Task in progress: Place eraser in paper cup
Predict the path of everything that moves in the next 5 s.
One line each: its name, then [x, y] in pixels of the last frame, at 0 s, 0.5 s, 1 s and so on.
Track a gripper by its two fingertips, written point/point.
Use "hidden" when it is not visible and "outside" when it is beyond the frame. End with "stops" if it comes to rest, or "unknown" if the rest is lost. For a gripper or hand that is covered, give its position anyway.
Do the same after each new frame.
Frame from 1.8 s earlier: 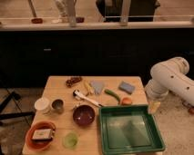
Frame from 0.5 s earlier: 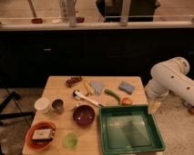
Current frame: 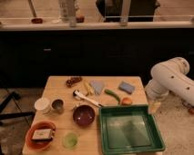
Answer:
robot's right gripper: [150, 113]/[145, 91] [150, 113]/[145, 91] [150, 113]/[145, 91] [150, 113]/[145, 91] [150, 113]/[144, 91] [143, 115]/[135, 92] [135, 117]/[128, 96] [132, 120]/[126, 98] [132, 120]/[125, 98] [122, 123]/[115, 101] [107, 126]/[101, 103]

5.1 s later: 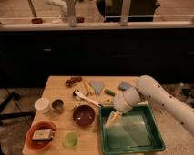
robot's right gripper: [106, 126]/[100, 103] [106, 126]/[99, 103] [104, 128]/[97, 105] [87, 133]/[81, 110] [82, 135]/[77, 111] [82, 135]/[77, 111] [76, 136]/[72, 112] [61, 137]/[63, 112] [56, 139]/[58, 114] [55, 140]/[58, 114] [46, 144]/[49, 119]

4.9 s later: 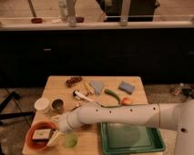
robot's right gripper: [47, 144]/[50, 118] [45, 146]/[49, 121] [43, 147]/[48, 122] [41, 148]/[46, 123] [41, 148]/[46, 123] [41, 148]/[46, 123] [40, 147]/[46, 122] [39, 148]/[45, 123] [41, 144]/[44, 128] [43, 137]/[43, 135] [41, 134]/[41, 132]

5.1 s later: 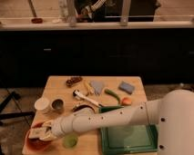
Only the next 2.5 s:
whiteboard eraser: [38, 133] [33, 131] [28, 127] [26, 124] [26, 122] [27, 115]
robot's right gripper: [40, 133]/[40, 131] [35, 130]/[35, 128] [30, 125]/[31, 123] [30, 122]/[30, 121] [30, 121]/[30, 119] [30, 113]/[31, 111]

